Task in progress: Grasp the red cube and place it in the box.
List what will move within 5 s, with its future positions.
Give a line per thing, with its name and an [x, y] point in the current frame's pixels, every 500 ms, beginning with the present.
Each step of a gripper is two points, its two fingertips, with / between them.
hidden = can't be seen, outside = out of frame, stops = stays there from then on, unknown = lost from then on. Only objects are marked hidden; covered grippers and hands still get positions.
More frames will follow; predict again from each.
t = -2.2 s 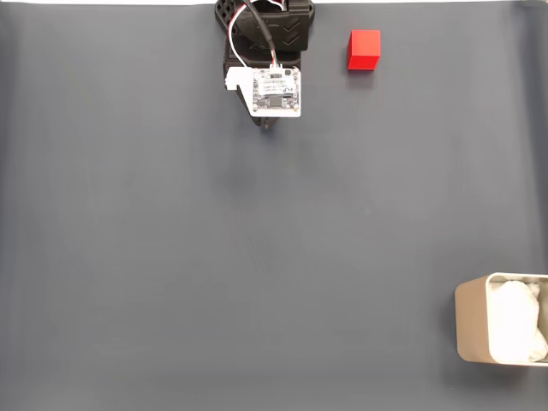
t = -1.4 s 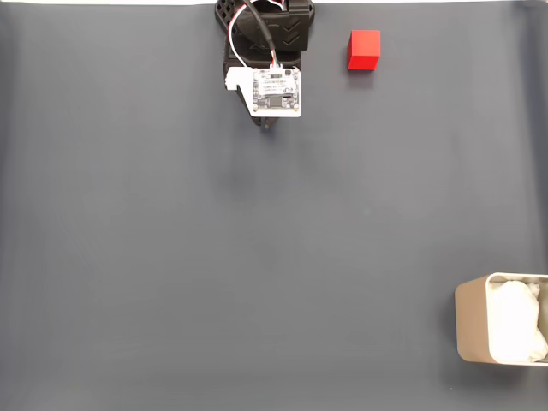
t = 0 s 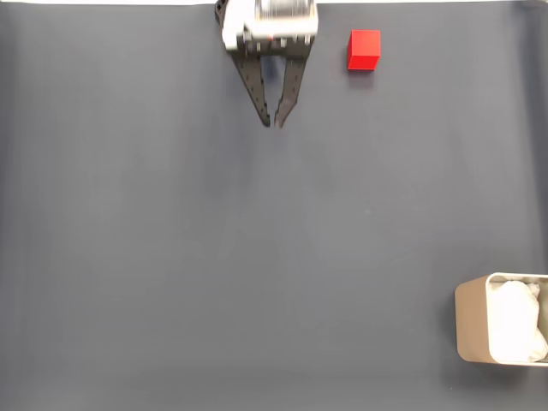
black robot gripper: [267, 125]/[278, 127] [270, 122]/[283, 123] [274, 124]/[289, 124] [281, 133]/[296, 133] [313, 133]/[326, 131] [373, 108]/[385, 102] [413, 73]/[423, 65] [432, 44]/[441, 34] [438, 17]/[446, 9] outside outside

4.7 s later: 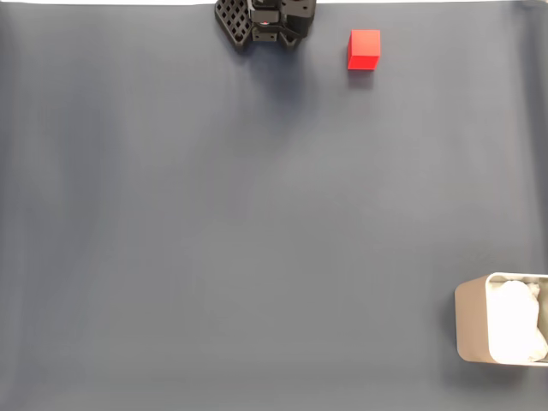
black robot gripper: outside outside outside [394, 27]/[398, 0] [390, 35]/[393, 2] [385, 47]/[387, 5] [379, 56]/[381, 13] [372, 61]/[374, 20] [372, 66]/[373, 25] [366, 67]/[368, 29] [366, 68]/[367, 35]

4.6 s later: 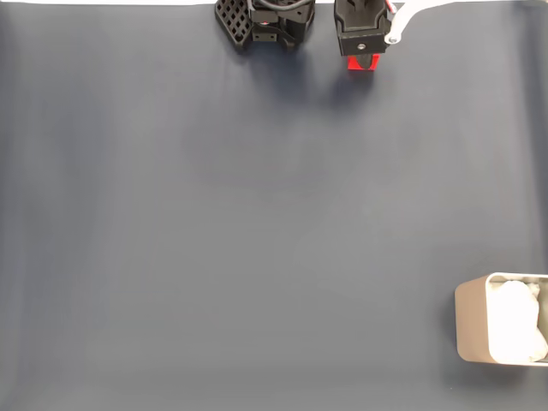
red cube: [364, 50] [364, 51] [365, 53] [365, 53] [376, 52] [410, 61] [438, 90] [461, 139] [476, 198] [494, 243] [514, 274]
black robot gripper: [365, 68]/[366, 30] [366, 68]/[367, 37] [368, 68]/[368, 44] [369, 68]/[368, 44] [380, 68]/[380, 43] [410, 78]/[416, 52] [435, 107]/[446, 81] [456, 157]/[475, 130] [468, 215]/[493, 189] [485, 259]/[513, 233] [505, 291]/[533, 263]

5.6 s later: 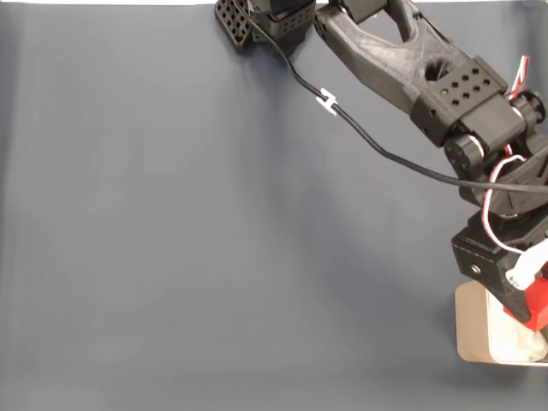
red cube: [533, 304] [536, 312] [540, 320] [541, 321] [504, 324] stops
black robot gripper: [526, 321]/[546, 293] [529, 328]/[546, 301] [533, 336]/[546, 308] [533, 337]/[546, 309] [534, 338]/[546, 296] [534, 338]/[546, 295] [534, 338]/[546, 303] [530, 341]/[546, 327] [389, 356]/[402, 354] [286, 229]/[299, 229] [264, 169]/[275, 171]

